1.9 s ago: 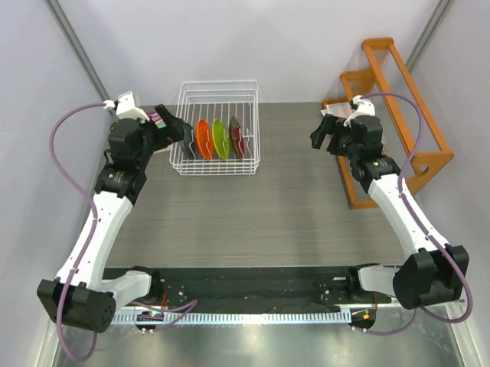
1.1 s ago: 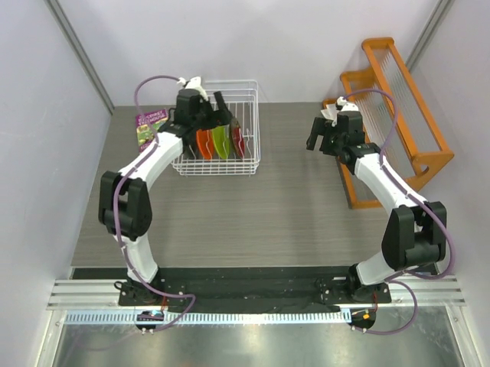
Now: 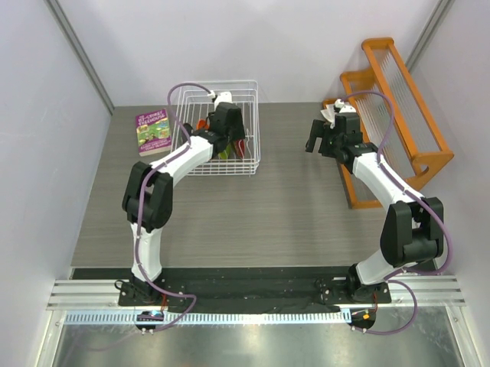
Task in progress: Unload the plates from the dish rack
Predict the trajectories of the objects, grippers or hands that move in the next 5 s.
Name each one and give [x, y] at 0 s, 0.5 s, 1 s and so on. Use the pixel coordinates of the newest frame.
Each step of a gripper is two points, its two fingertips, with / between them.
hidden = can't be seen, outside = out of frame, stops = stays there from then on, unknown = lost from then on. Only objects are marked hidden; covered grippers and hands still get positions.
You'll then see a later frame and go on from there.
red floral plate: [237, 138] [237, 138] hidden [227, 125] [246, 159] [265, 179] [276, 186] [281, 194] [286, 207] [286, 211] [289, 210]
robot's left gripper: [225, 132]/[240, 130] [229, 136]/[229, 136] [228, 134]/[230, 133] [221, 122]/[222, 122] [233, 155]/[235, 155] [252, 179]/[254, 178] [270, 186]/[271, 185] [264, 189]/[279, 185] [228, 167]/[254, 166] [209, 162]/[237, 161] [203, 157]/[229, 153]
robot's right gripper: [308, 145]/[332, 149] [308, 146]/[333, 150] [307, 149]/[332, 153] [308, 148]/[332, 152] [301, 161]/[323, 164] [291, 181]/[308, 186] [289, 188]/[297, 190] [296, 188]/[297, 189] [302, 203]/[303, 204] [300, 204]/[301, 205] [301, 200]/[305, 201]

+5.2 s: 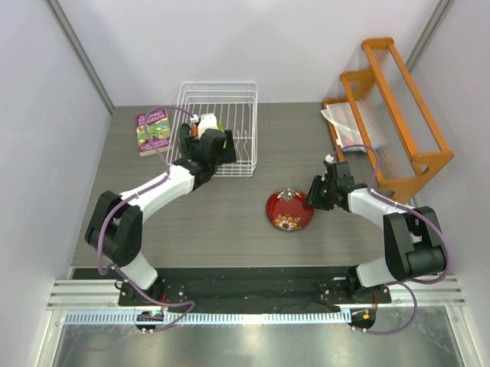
lime green plate: [218, 140] [218, 140] [218, 139] [218, 136] [221, 131] [250, 168] [265, 171] [264, 170] [280, 182] [289, 196] [289, 205]
robot's left gripper: [203, 154]/[229, 150] [207, 140]/[229, 136] [213, 137]/[216, 137] [209, 133]/[210, 133] [209, 126]/[210, 126] [240, 168]/[240, 168] [254, 168]/[255, 168] [250, 170]/[255, 168] [232, 172]/[253, 168] [199, 148]/[227, 143] [192, 152]/[219, 147]
robot's right gripper: [305, 203]/[311, 205] [311, 204]/[323, 206] [317, 187]/[331, 190] [313, 189]/[333, 193] [307, 183]/[326, 186] [280, 170]/[294, 172] [276, 176]/[279, 176] [277, 176]/[278, 176] [297, 187]/[298, 187] [304, 203]/[305, 203] [299, 207]/[306, 210]

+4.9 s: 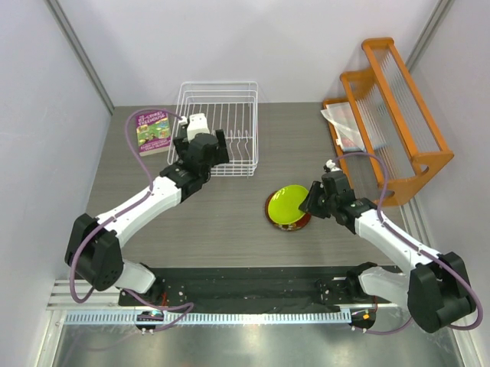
orange plate: hidden [203, 140] [203, 140] [205, 140] [205, 138] [200, 128] [198, 120] [237, 151] [267, 169] [276, 176] [288, 188]
robot's left gripper: [192, 152]/[220, 147] [185, 152]/[211, 146] [189, 148]/[212, 143] [195, 138]/[202, 137] [196, 137]/[197, 137] [187, 122]/[188, 122] [189, 119]/[189, 119] [228, 154]/[228, 154] [259, 168]/[260, 168] [256, 171]/[261, 169] [228, 169]/[250, 164]
robot's right gripper: [299, 207]/[305, 209] [301, 212]/[317, 216] [310, 204]/[328, 208] [309, 200]/[326, 203] [307, 200]/[325, 203] [309, 192]/[329, 196] [309, 190]/[329, 193] [287, 177]/[303, 180] [284, 181]/[289, 182] [289, 180]/[290, 180] [307, 196]/[308, 196]

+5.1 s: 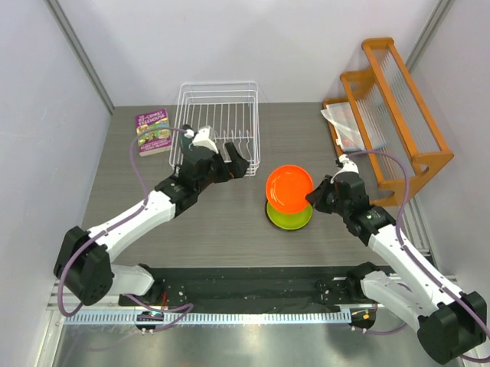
orange plate: [289, 189] [287, 202] [286, 206] stops
dark teal plate: [188, 141] hidden hidden [188, 141] [189, 141] [190, 140] [190, 134] [215, 147] [257, 181] [266, 185] [270, 186]
robot's left gripper: [224, 167]/[247, 162] [193, 157]/[220, 151] [181, 156]/[208, 149] [172, 144]/[195, 135] [178, 138]/[191, 133] [185, 138]/[187, 137] [171, 119]/[173, 118] [207, 145]/[209, 144] [250, 172]/[252, 172] [257, 179]/[259, 178] [257, 182]/[271, 179]
robot's right gripper: [308, 197]/[309, 197] [305, 208]/[306, 208] [296, 204]/[309, 208] [308, 196]/[325, 199] [307, 197]/[324, 200] [306, 195]/[323, 197] [308, 194]/[325, 196] [301, 184]/[317, 187] [281, 188]/[294, 191] [274, 187]/[279, 188] [283, 188]/[285, 188]

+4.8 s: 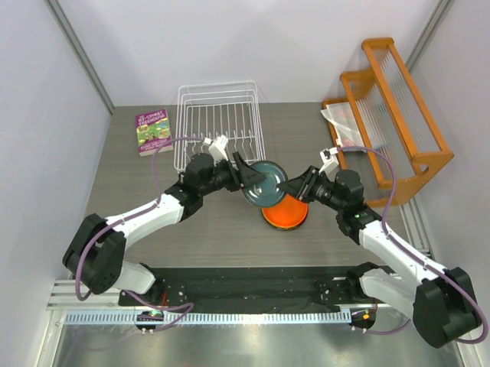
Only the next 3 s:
dark teal plate: [265, 183] [283, 193] [284, 197] [284, 202] stops
robot's left gripper: [256, 179]/[265, 176] [243, 182]/[262, 179] [197, 178]/[224, 174] [185, 183]/[212, 179] [182, 183]/[210, 179] [176, 181]/[205, 177] [172, 184]/[201, 180]
robot's right gripper: [280, 184]/[281, 185] [296, 194]/[298, 195] [299, 203]/[301, 204] [292, 202]/[299, 203] [300, 199]/[317, 202] [324, 188]/[345, 191] [334, 188]/[355, 193]

